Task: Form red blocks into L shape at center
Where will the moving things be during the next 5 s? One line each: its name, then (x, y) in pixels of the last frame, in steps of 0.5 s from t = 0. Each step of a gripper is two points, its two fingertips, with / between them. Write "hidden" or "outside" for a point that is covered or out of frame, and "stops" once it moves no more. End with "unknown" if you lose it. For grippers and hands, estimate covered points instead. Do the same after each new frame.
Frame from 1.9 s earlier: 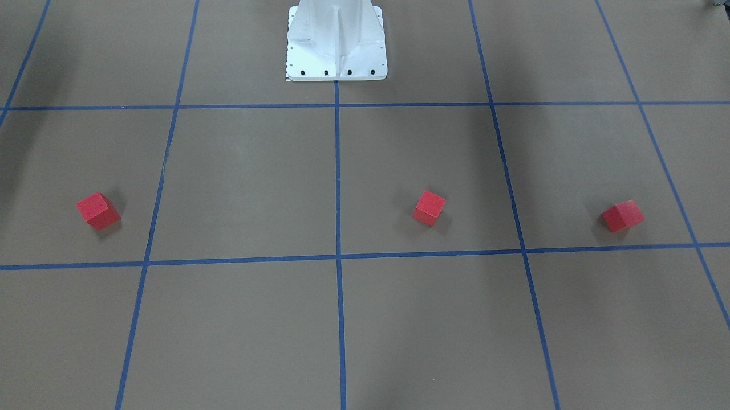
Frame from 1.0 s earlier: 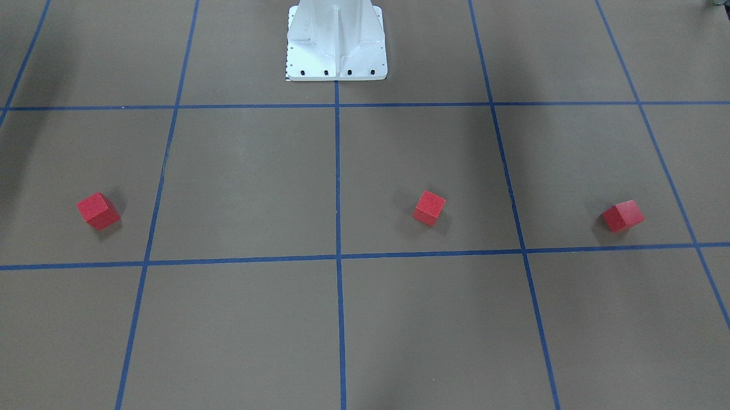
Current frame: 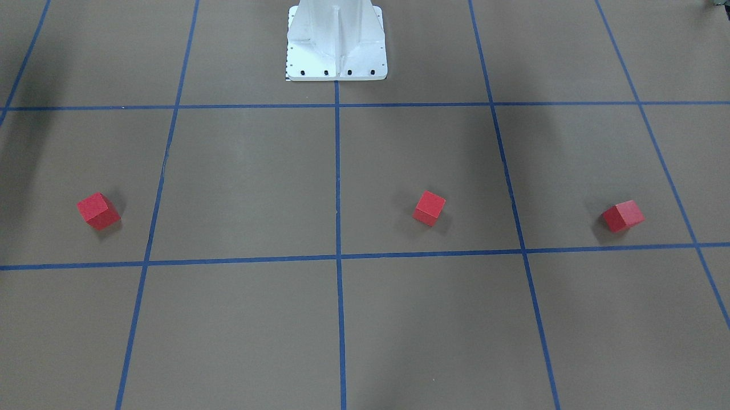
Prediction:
red block: (98, 211) (98, 211) (98, 211) (98, 211) (98, 211) (98, 211) (124, 212) (205, 195) (306, 171) (332, 166) (341, 166)
robot's right gripper: outside outside (77, 190)/(33, 214) (107, 194)/(65, 216) (111, 196)/(74, 214) (111, 200)/(83, 214) (130, 207)/(106, 216) (223, 184)/(197, 187) (324, 163)/(300, 162) (358, 163)/(336, 161) (351, 164)/(329, 163)

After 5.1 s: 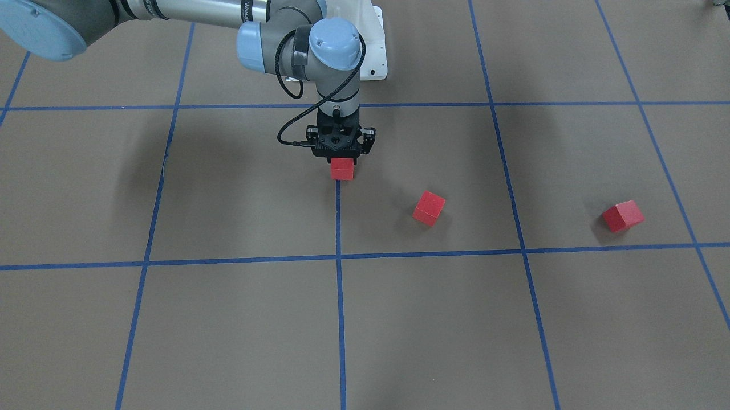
robot's left gripper: outside outside outside outside (660, 192)/(611, 172) (527, 196)/(485, 176) (466, 214)/(426, 198) (461, 221)/(422, 207) (449, 214)/(412, 199) (446, 212)/(411, 198) (439, 212)/(417, 203)
robot's right gripper: (351, 164)/(329, 163) (350, 164)/(327, 164) (355, 163)/(315, 163) (281, 171)/(231, 174) (131, 191)/(73, 206) (16, 183)/outside outside stops

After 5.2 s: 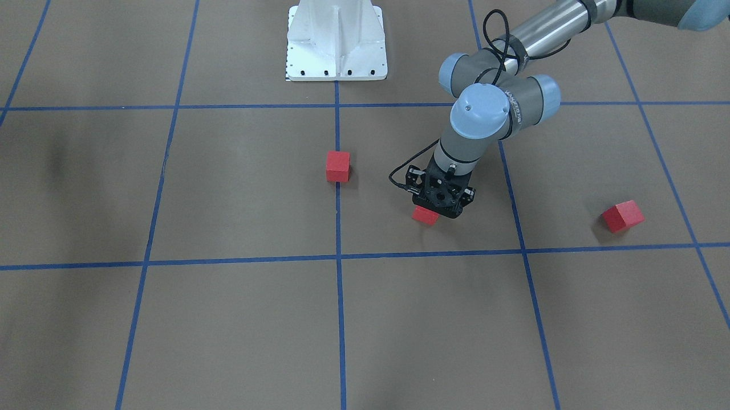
red block: (429, 207) (417, 206) (398, 203) (368, 198) (342, 192) (339, 189) (338, 188) stops
robot's left gripper: (439, 212)/(417, 203) (432, 212)/(410, 203) (403, 199)/(379, 195) (362, 194)/(338, 193) (353, 192)/(329, 190) (351, 189)/(328, 187) (350, 187)/(327, 185) (348, 185)/(325, 183) stops

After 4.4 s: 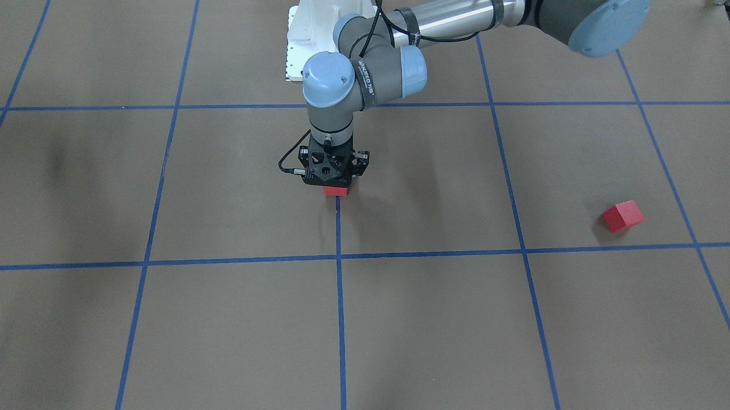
robot's left gripper: (347, 182)/(324, 180) (347, 182)/(324, 180) (347, 183)/(324, 181) (349, 185)/(324, 182) (348, 184)/(322, 181) (358, 188)/(318, 183) (434, 198)/(394, 186) (573, 214)/(533, 192) (657, 220)/(624, 189) (665, 224)/(636, 191) (656, 227)/(629, 194)

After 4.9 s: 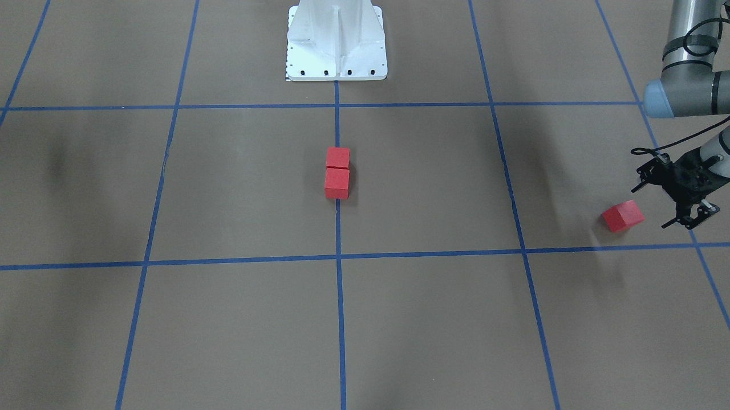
red block: (623, 216) (623, 216) (623, 216) (620, 215) (603, 211) (560, 206) (517, 202) (470, 198) (424, 194) (377, 190) (373, 186)
robot's left gripper: (659, 227)/(632, 194) (644, 226)/(620, 194) (642, 231)/(619, 200) (633, 226)/(619, 206) (616, 220)/(601, 199) (582, 225)/(566, 203) (520, 208)/(505, 186) (451, 188)/(440, 166) (402, 189)/(398, 168) (381, 202)/(380, 181) (374, 195)/(373, 174)

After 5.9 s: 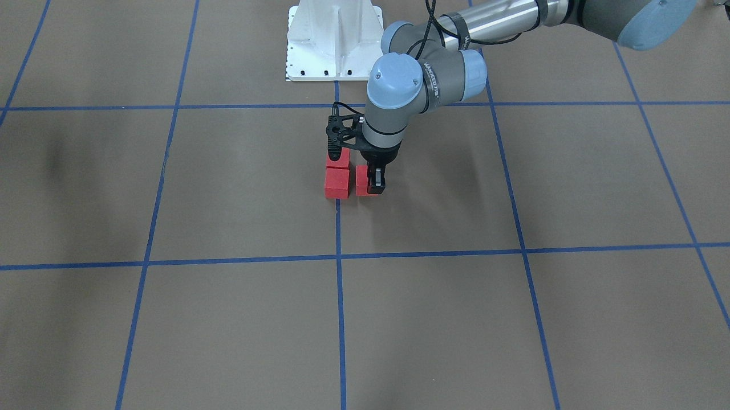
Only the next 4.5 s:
robot's left gripper: (371, 192)/(370, 172) (368, 190)/(368, 170) (363, 192)/(362, 172) (362, 193)/(362, 173) (364, 194)/(363, 173) (364, 194)/(363, 173) (364, 198)/(362, 167) (382, 203)/(376, 167) (554, 234)/(521, 202) outside/(683, 179)

